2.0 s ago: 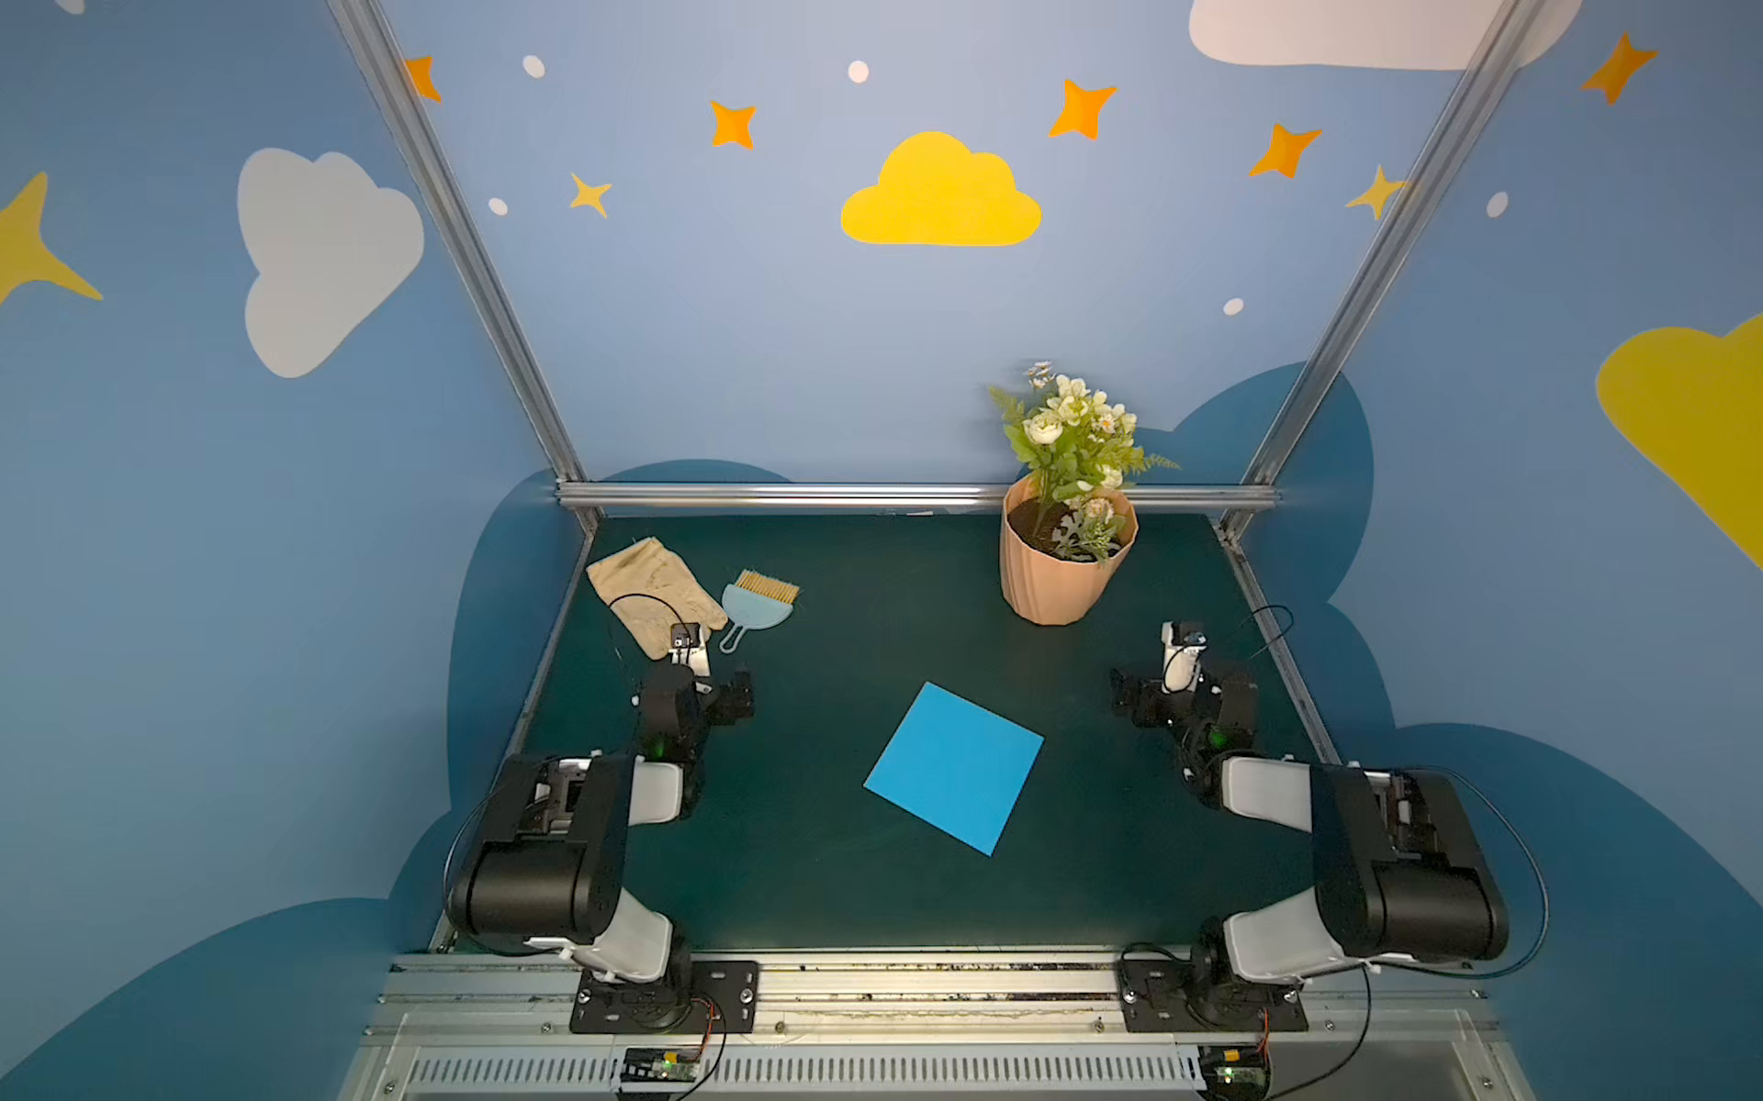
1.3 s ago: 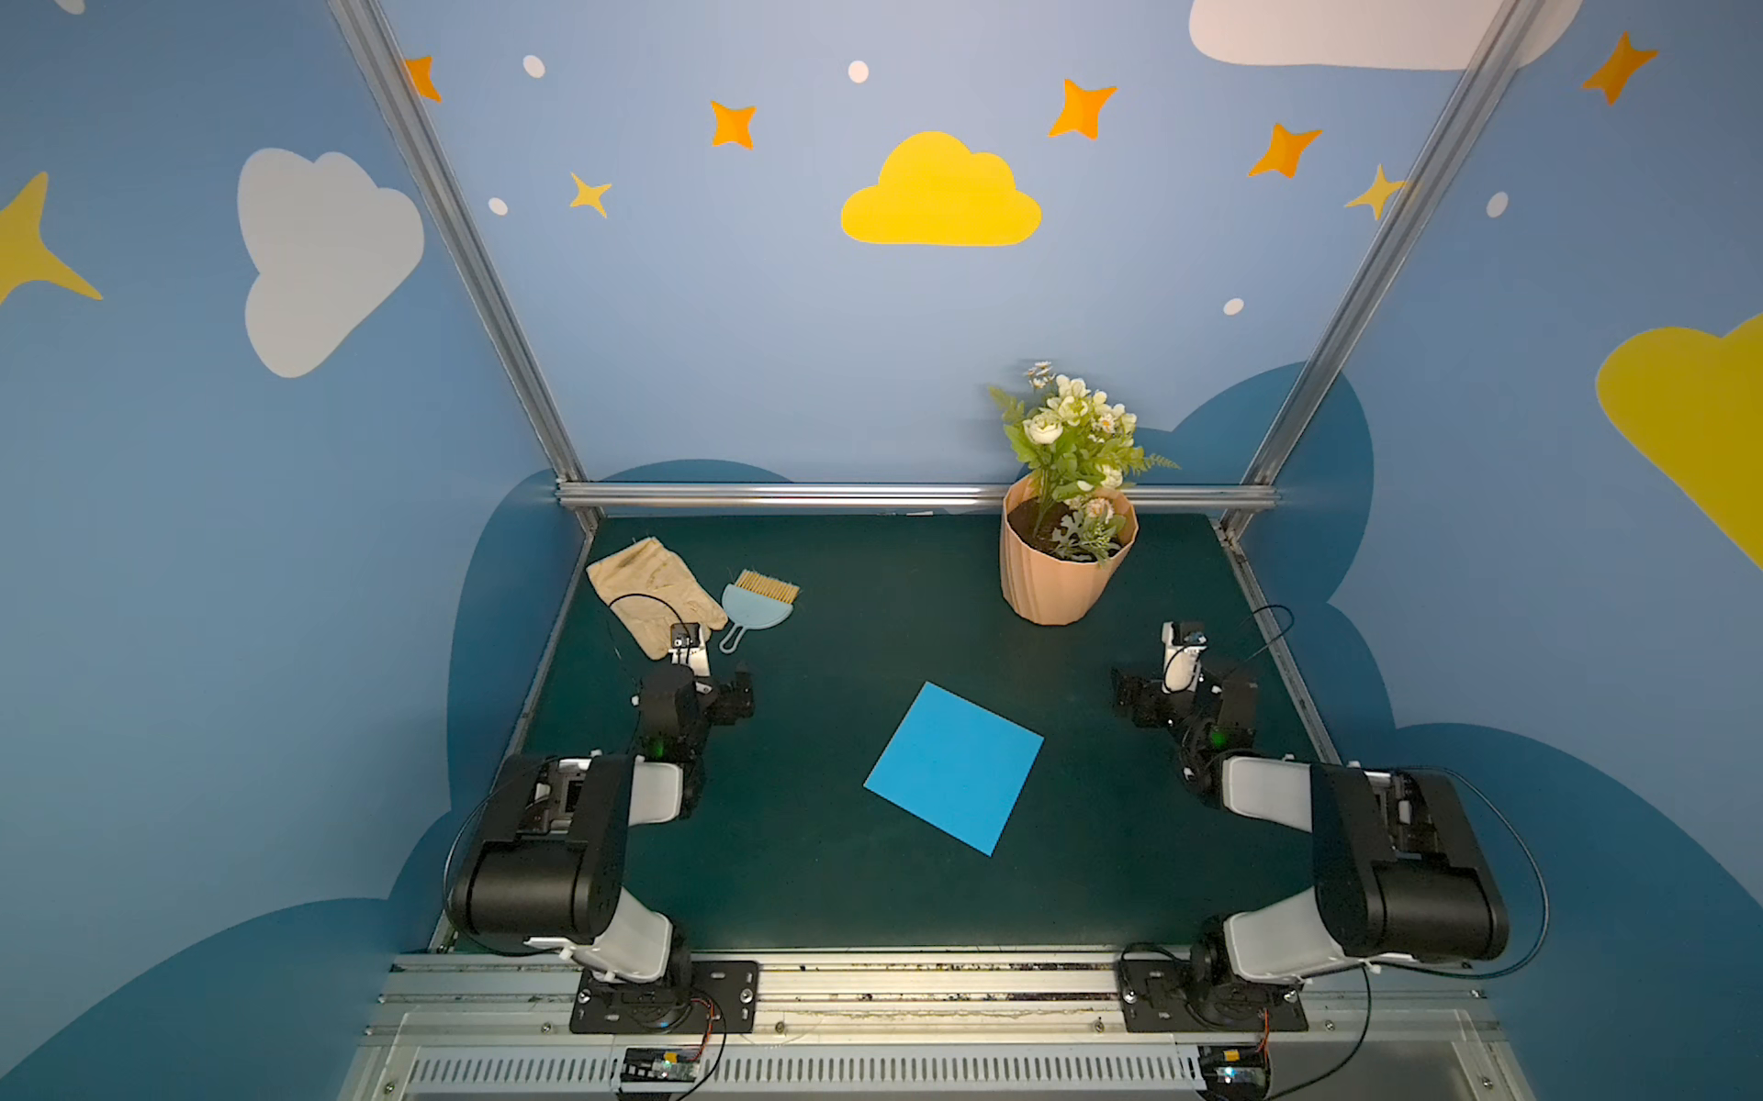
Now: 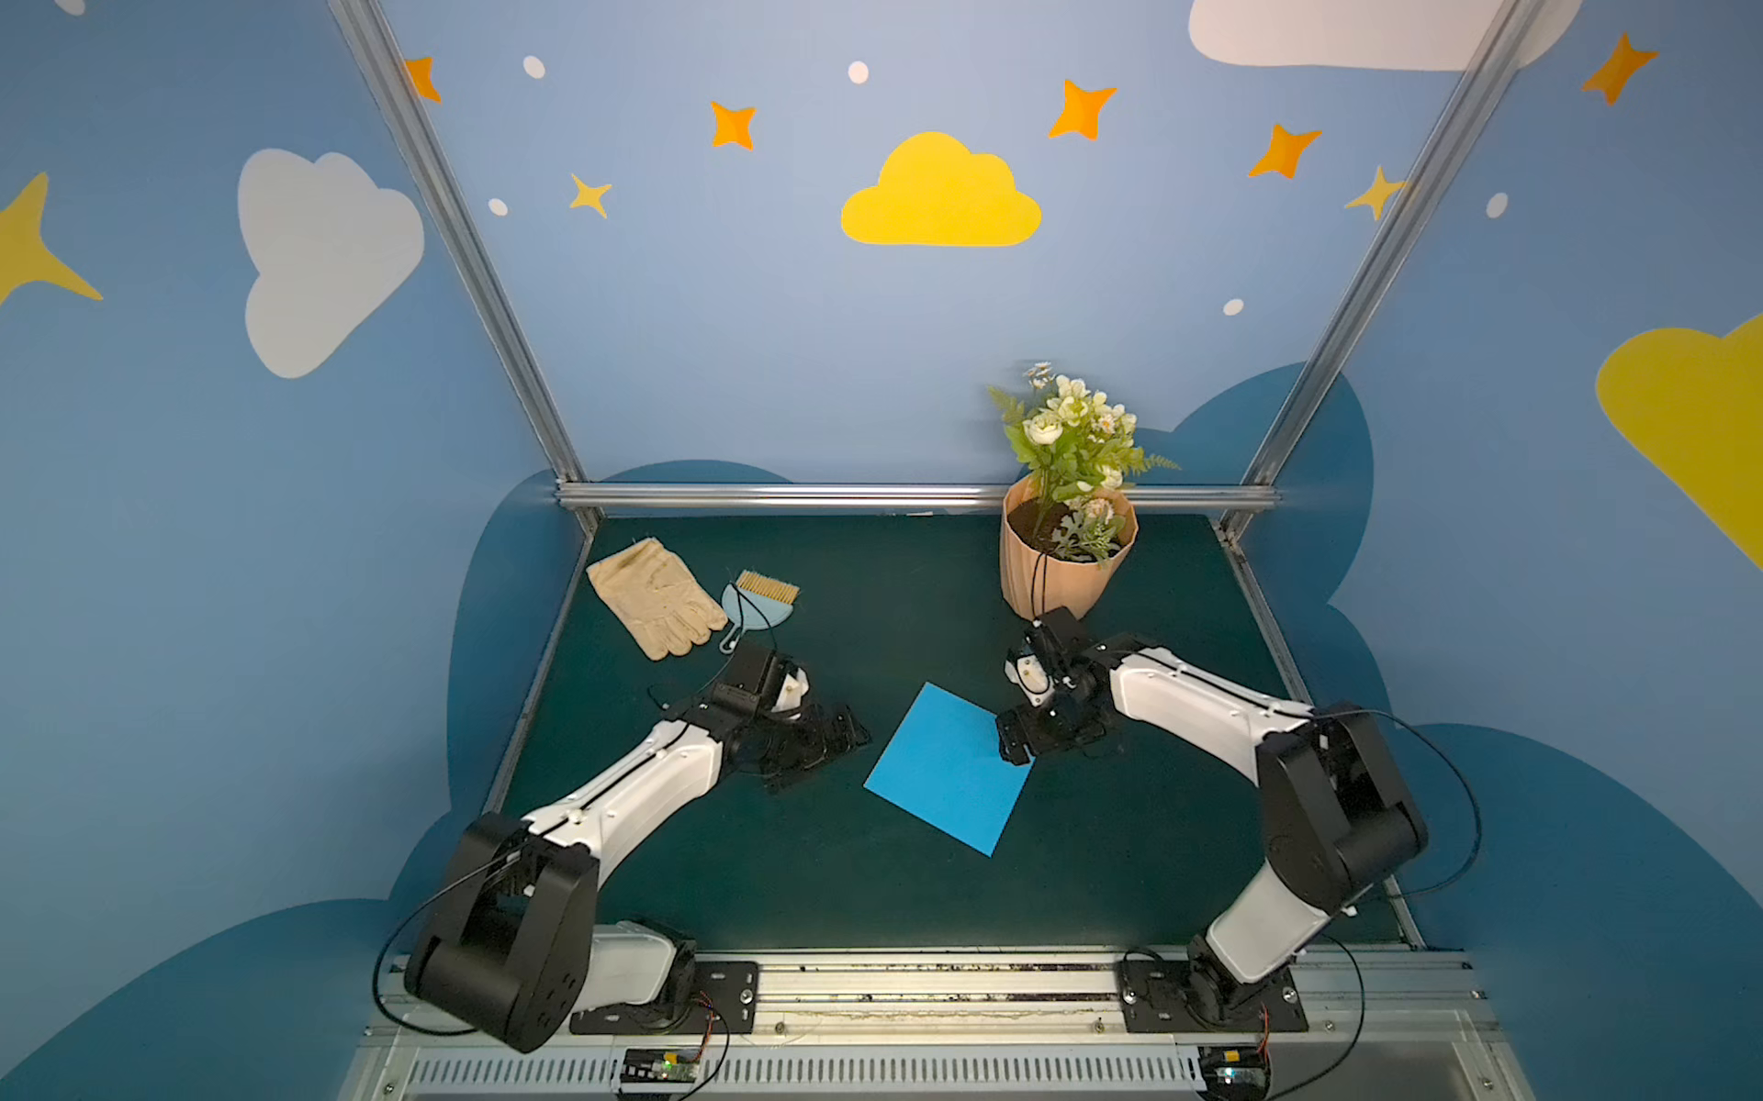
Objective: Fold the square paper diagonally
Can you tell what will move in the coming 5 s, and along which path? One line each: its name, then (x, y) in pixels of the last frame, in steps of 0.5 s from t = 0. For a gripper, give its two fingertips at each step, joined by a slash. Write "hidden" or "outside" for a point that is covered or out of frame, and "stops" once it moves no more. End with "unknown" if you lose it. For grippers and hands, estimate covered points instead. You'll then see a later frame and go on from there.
robot's left gripper: (818, 767)/(870, 739) (851, 787)/(899, 755) (865, 779)/(910, 747) (866, 780)/(910, 747) (856, 788)/(904, 758) (867, 786)/(912, 755) (895, 779)/(934, 748) stops
robot's right gripper: (1004, 752)/(1057, 736) (1011, 744)/(1061, 739) (997, 736)/(1038, 739) (984, 736)/(1019, 743) (987, 736)/(1023, 742) (987, 736)/(1023, 742) (987, 736)/(1023, 742) (997, 722)/(1033, 729) (1016, 730)/(1049, 743) (1002, 726)/(1026, 742) (992, 728)/(1014, 743)

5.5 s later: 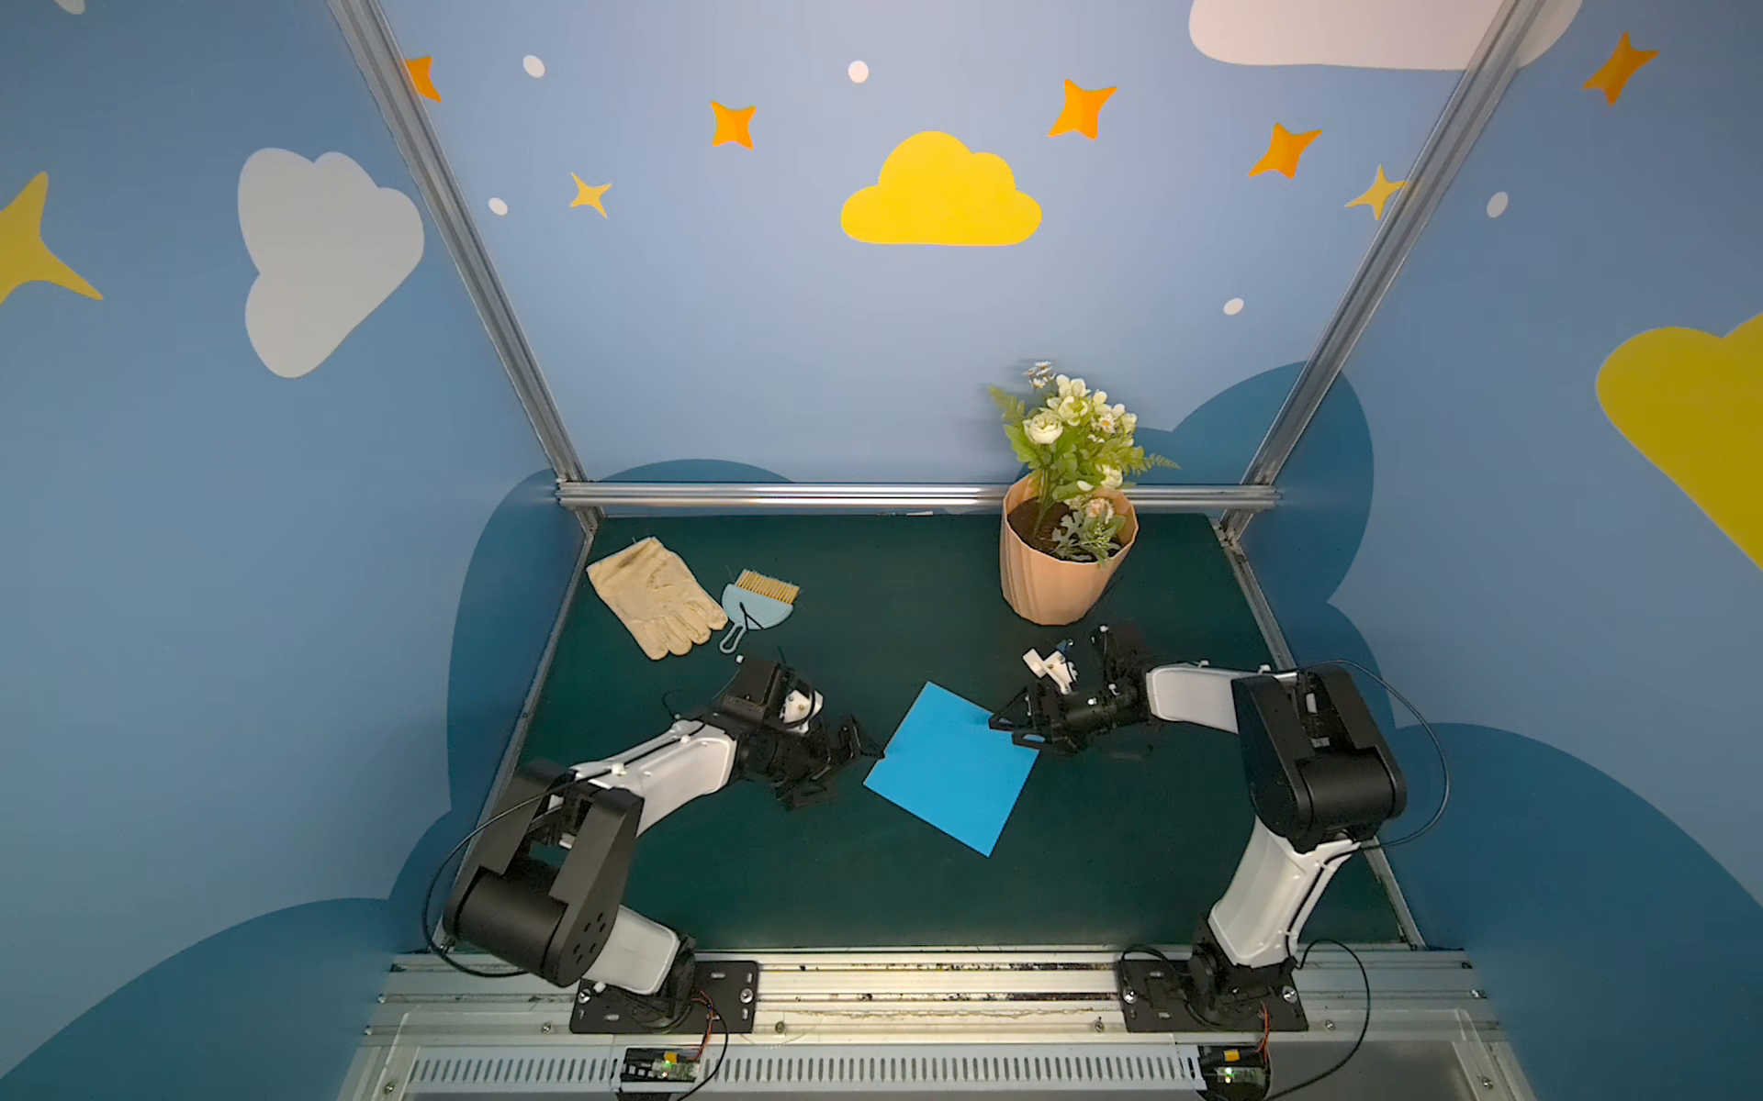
blue square paper: (953, 765) (958, 763) (963, 760) (970, 754) (953, 768) (953, 768) (911, 684) (868, 601) (886, 493) (992, 511) (1010, 530)
robot's left gripper: (837, 787)/(881, 754) (870, 782)/(908, 750) (897, 768)/(930, 738) (930, 733)/(960, 708) (923, 711)/(948, 700) (934, 706)/(934, 706) (920, 629)/(921, 629) (844, 553)/(844, 553) (872, 437)/(872, 437) (973, 429)/(973, 428) (981, 440)/(981, 440)
robot's right gripper: (991, 727)/(1014, 742) (990, 727)/(1014, 742) (990, 727)/(1014, 742) (990, 727)/(1014, 742) (989, 726)/(1014, 741) (993, 727)/(1020, 736) (1015, 684)/(1053, 639) (1005, 662)/(1059, 591) (997, 639)/(1058, 570) (998, 624)/(1066, 562) (1051, 616)/(1070, 600)

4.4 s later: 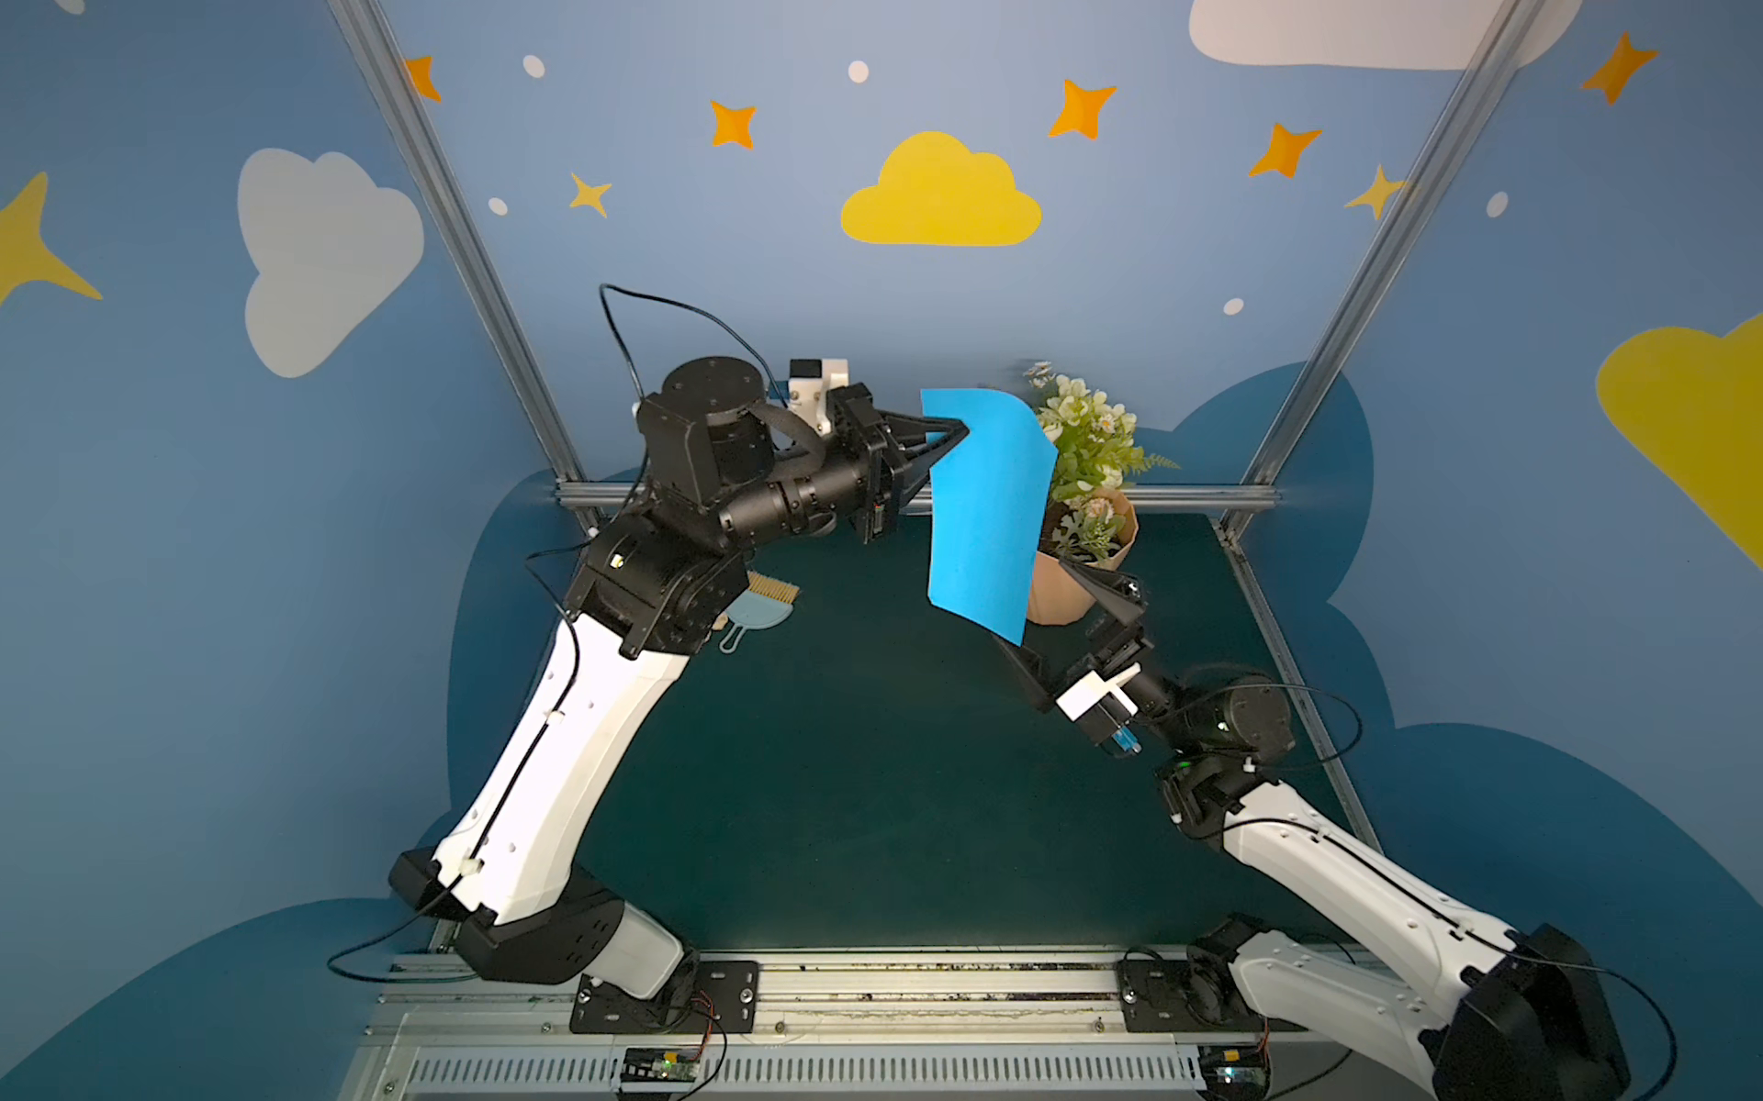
blue square paper: (989, 509) (1014, 526) (982, 555) (951, 630) (940, 695) (942, 711) (933, 719) (938, 730) (944, 739) (947, 745) (934, 772)
robot's left gripper: (961, 426)/(961, 425) (983, 439)/(983, 438) (951, 468)/(951, 468) (942, 564)/(943, 563) (968, 655)/(969, 655) (967, 679)/(969, 679) (949, 670)/(951, 671) (948, 688)/(949, 688) (947, 706)/(947, 706) (948, 711)/(948, 711) (925, 739)/(926, 739)
robot's right gripper: (996, 628)/(1062, 564) (1047, 616)/(1077, 592) (1036, 627)/(1036, 626) (989, 665)/(989, 665) (969, 707)/(968, 707) (974, 738)/(974, 738) (965, 722)/(964, 720) (966, 724)/(966, 724) (968, 736)/(967, 731) (961, 734)/(960, 728) (936, 768)/(936, 766)

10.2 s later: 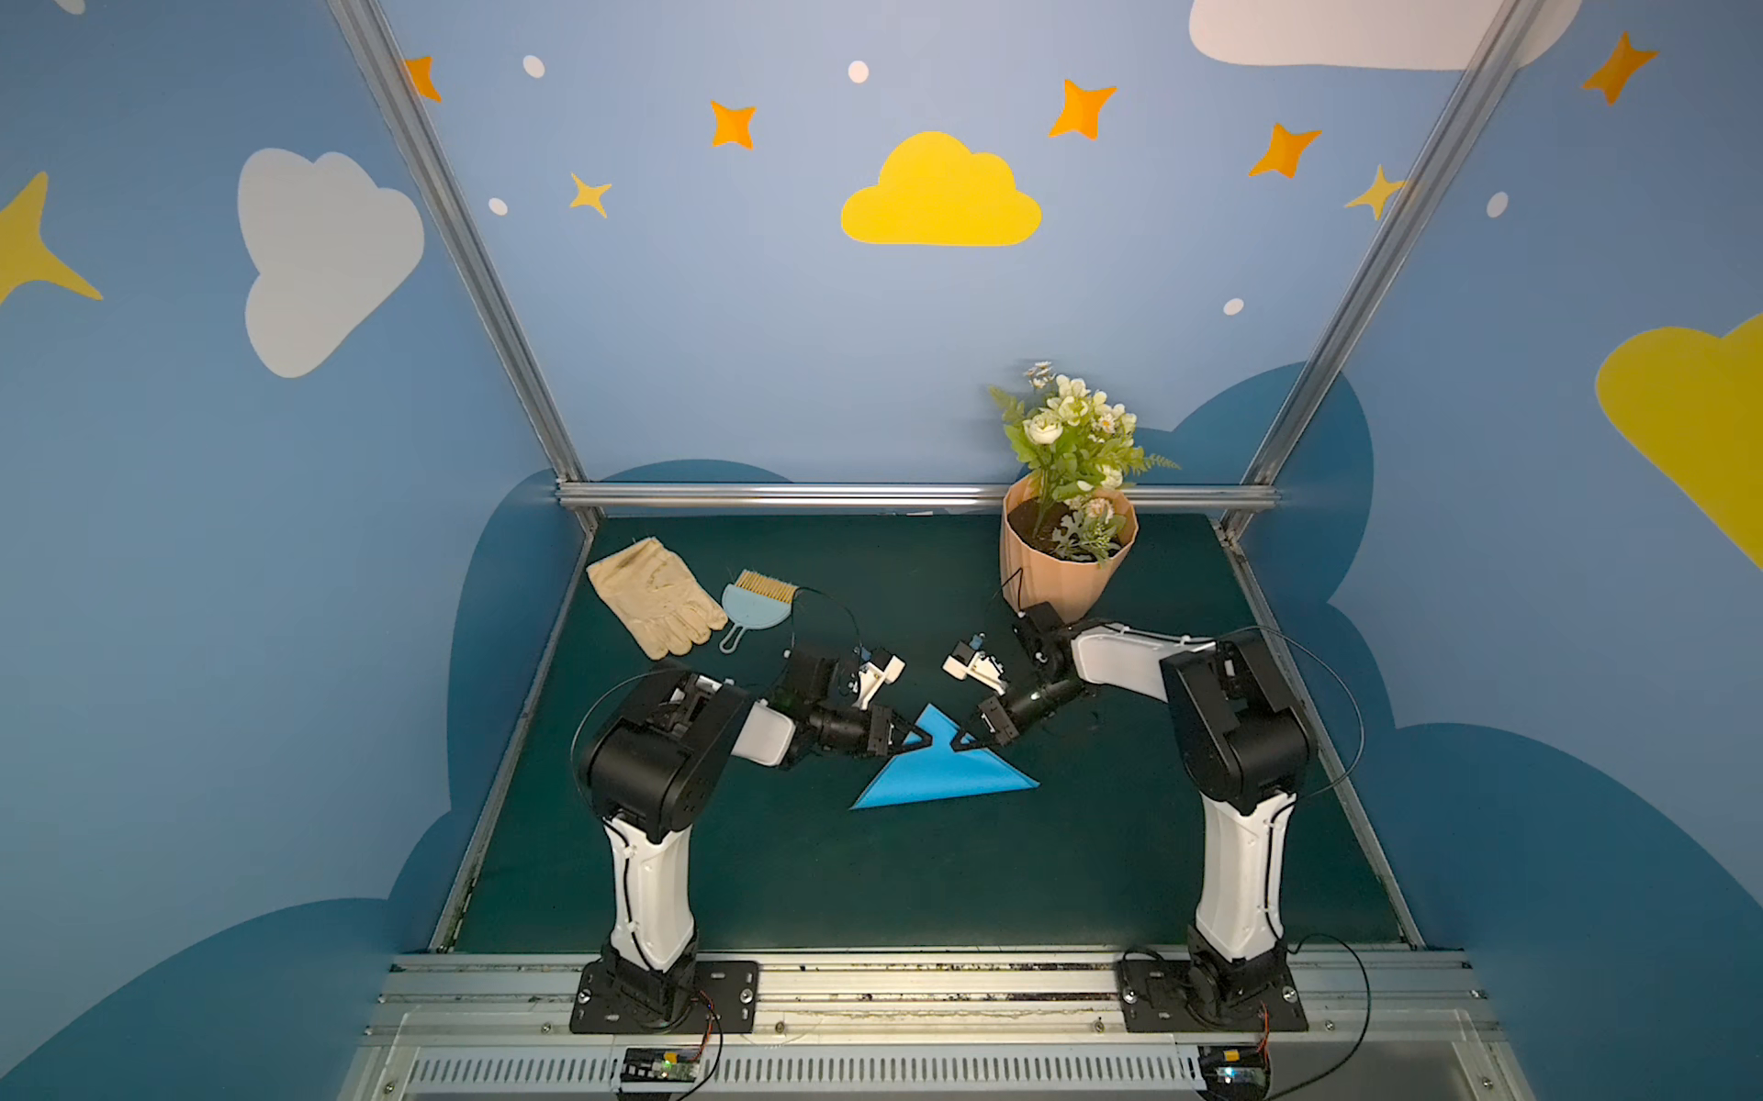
robot's right gripper: (954, 746)/(954, 746) (950, 739)/(950, 739) (948, 736)/(948, 736) (947, 742)/(947, 742) (954, 740)/(958, 737) (974, 708)/(981, 689) (970, 722)/(970, 693) (960, 716)/(960, 698) (975, 709)/(977, 682) (962, 714)/(962, 700) (953, 707)/(953, 706)

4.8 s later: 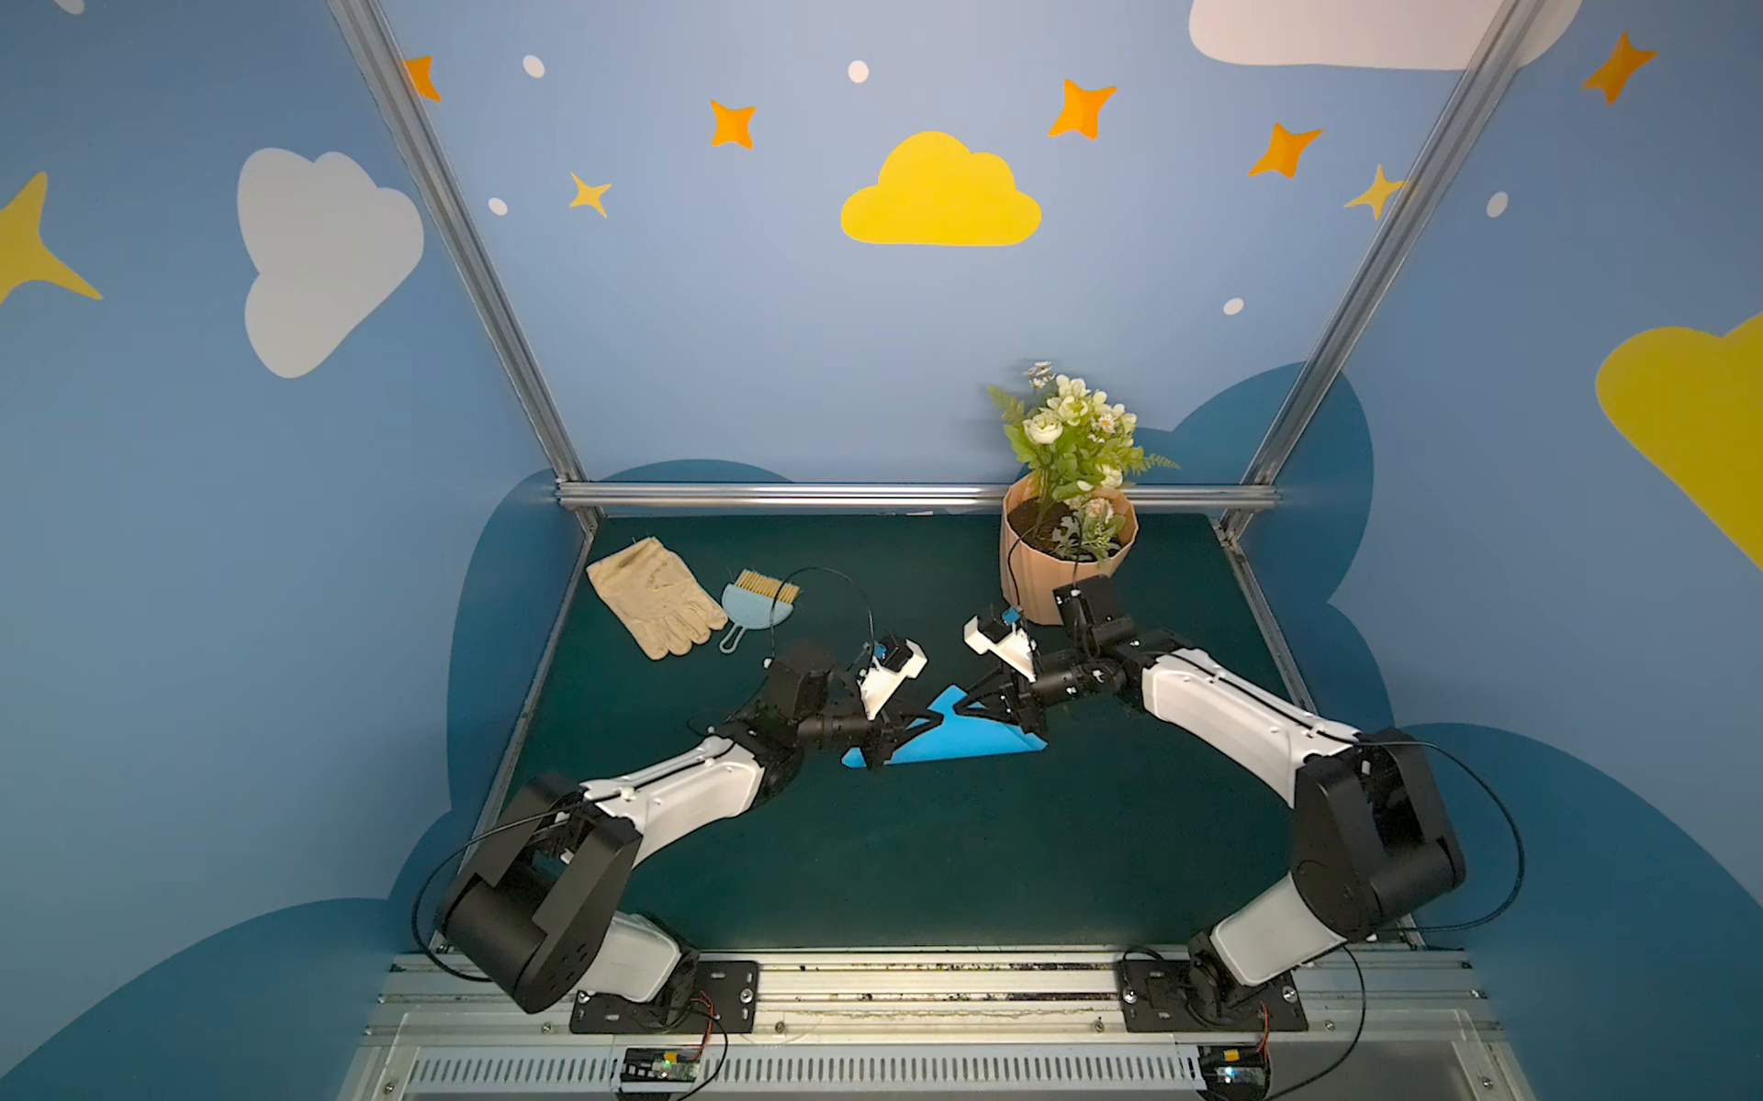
robot's left gripper: (941, 717)/(941, 717) (932, 703)/(942, 718) (898, 698)/(911, 719) (908, 700)/(919, 733) (955, 706)/(958, 724) (963, 717)/(963, 717) (931, 732)/(932, 732) (936, 734)/(936, 734) (929, 713)/(937, 733) (866, 712)/(886, 748) (875, 721)/(889, 753)

